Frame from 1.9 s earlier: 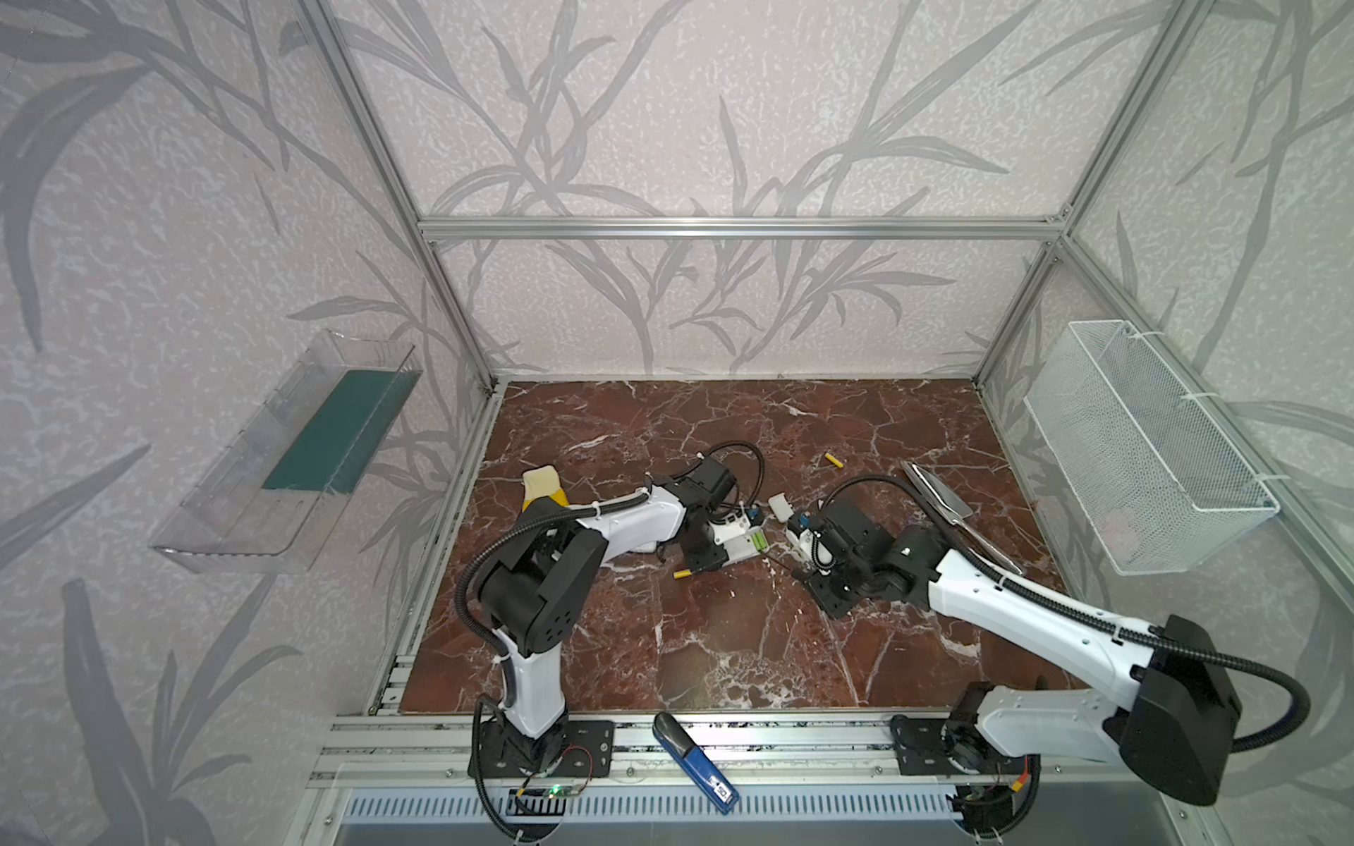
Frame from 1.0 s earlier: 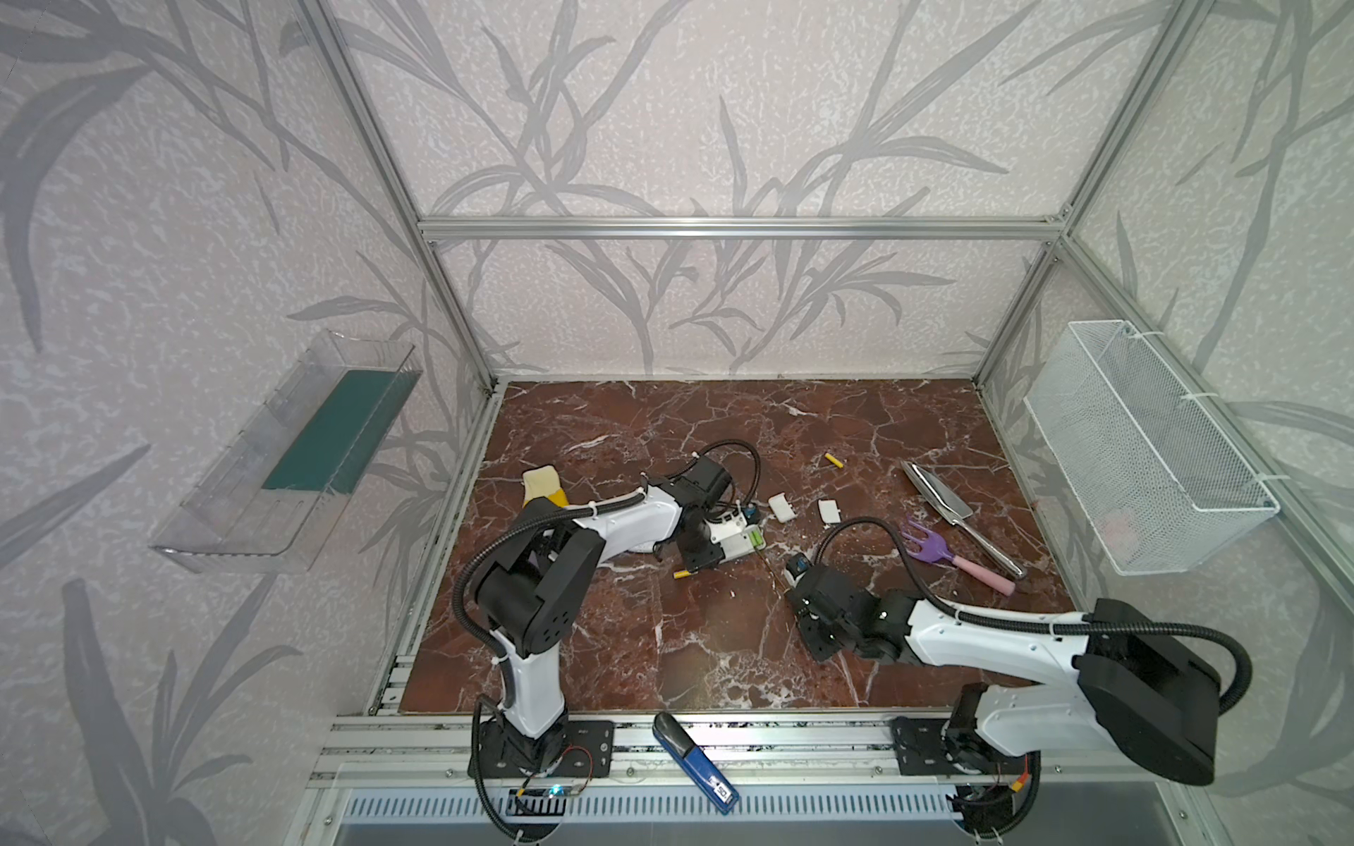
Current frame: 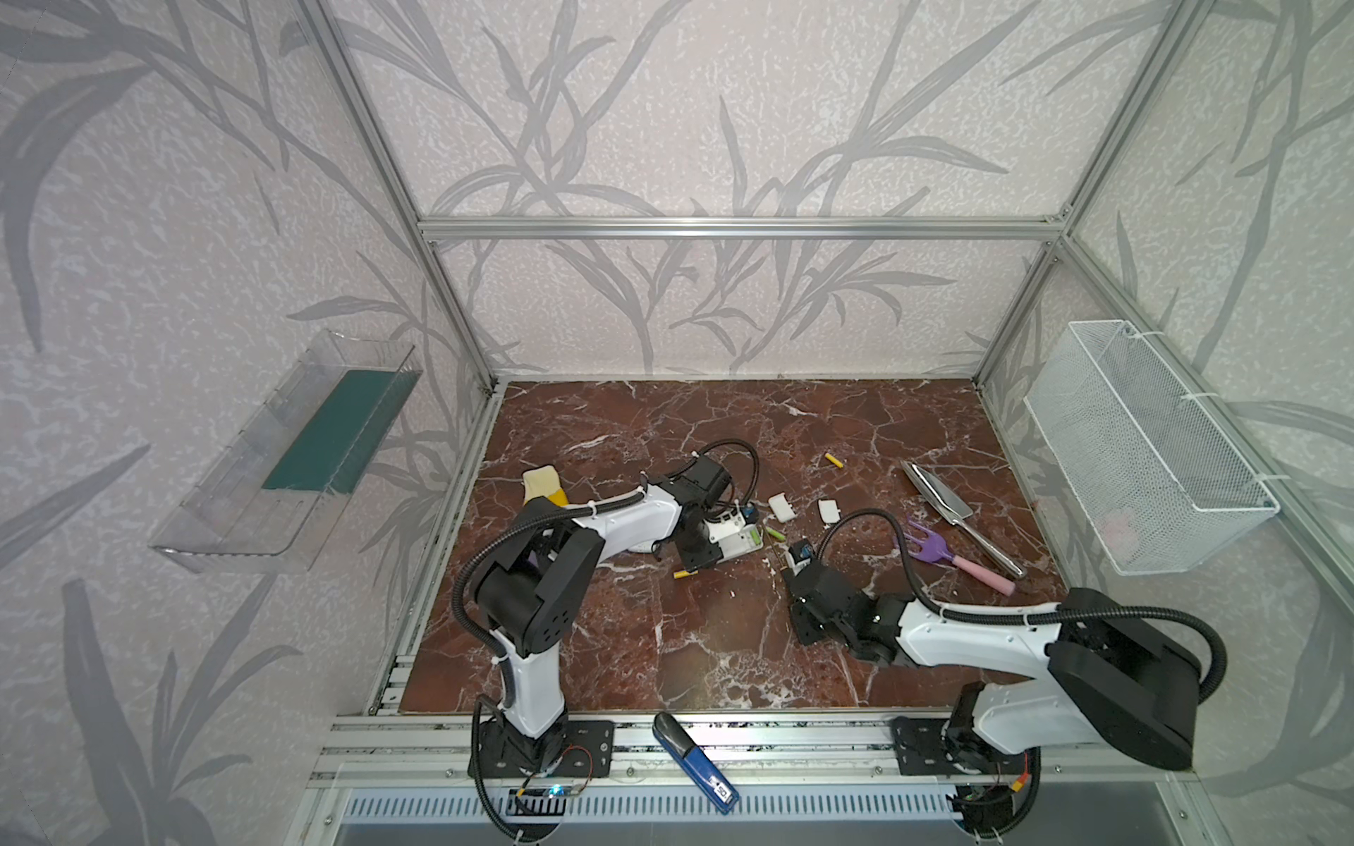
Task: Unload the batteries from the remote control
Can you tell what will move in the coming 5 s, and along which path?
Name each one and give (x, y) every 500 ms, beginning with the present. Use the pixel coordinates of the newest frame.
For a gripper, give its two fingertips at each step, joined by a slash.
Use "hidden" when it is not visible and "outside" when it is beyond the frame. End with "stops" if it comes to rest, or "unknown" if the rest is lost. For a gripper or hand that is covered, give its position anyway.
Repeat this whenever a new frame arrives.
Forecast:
green battery: (753, 537) (753, 537) (753, 537) (753, 536) (754, 534) (757, 535) (762, 533) (766, 535) hidden hidden (719, 489)
robot's left gripper: (701, 543)/(710, 565) (700, 542)/(709, 565) (699, 542)/(709, 564) (699, 542)/(708, 564) (705, 541)/(715, 563) (704, 542)/(712, 564) (708, 543)/(718, 565) (714, 551)/(729, 571) (714, 560)/(732, 579) stops

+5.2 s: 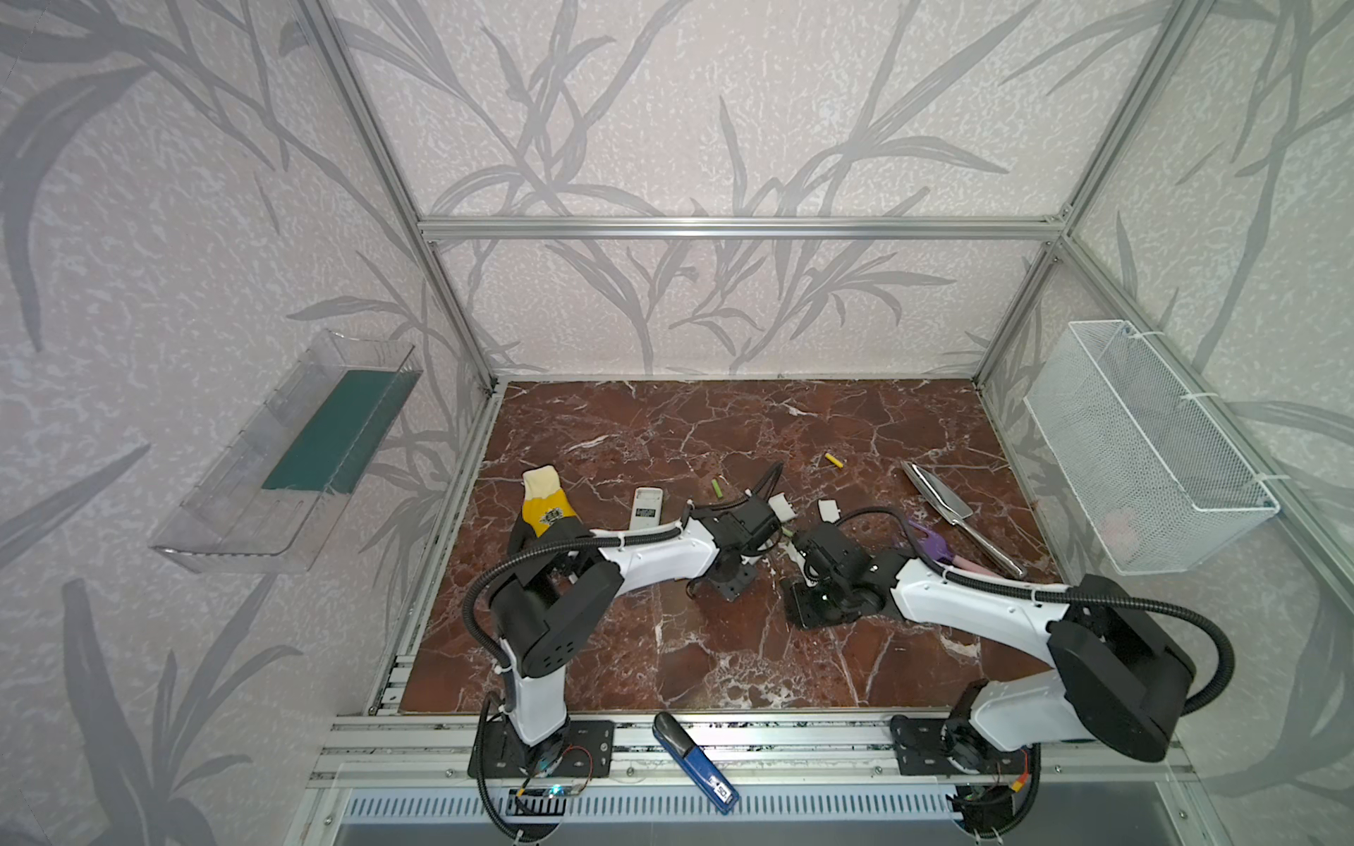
green battery: (719, 489) (698, 493) (680, 498) (671, 502) stops
black and yellow screwdriver: (789, 573) (809, 575) (829, 575) stops
robot's left gripper: (716, 564)/(734, 582) (721, 511)/(761, 547) (660, 447)/(709, 462) (606, 453)/(658, 455) (590, 463)/(643, 462) (581, 477)/(635, 475) (566, 494)/(621, 493) (565, 490)/(619, 493) (560, 492)/(612, 494) (550, 489)/(601, 490) (541, 495)/(591, 492)
robot's right gripper: (788, 617)/(801, 615) (795, 595)/(808, 592) (812, 567)/(825, 565) (841, 592)/(855, 592) (831, 598)/(845, 598) (819, 590)/(843, 590) (836, 539)/(887, 536) (882, 510)/(936, 511) (872, 507)/(924, 504) (870, 491)/(921, 487) (870, 492)/(921, 488)

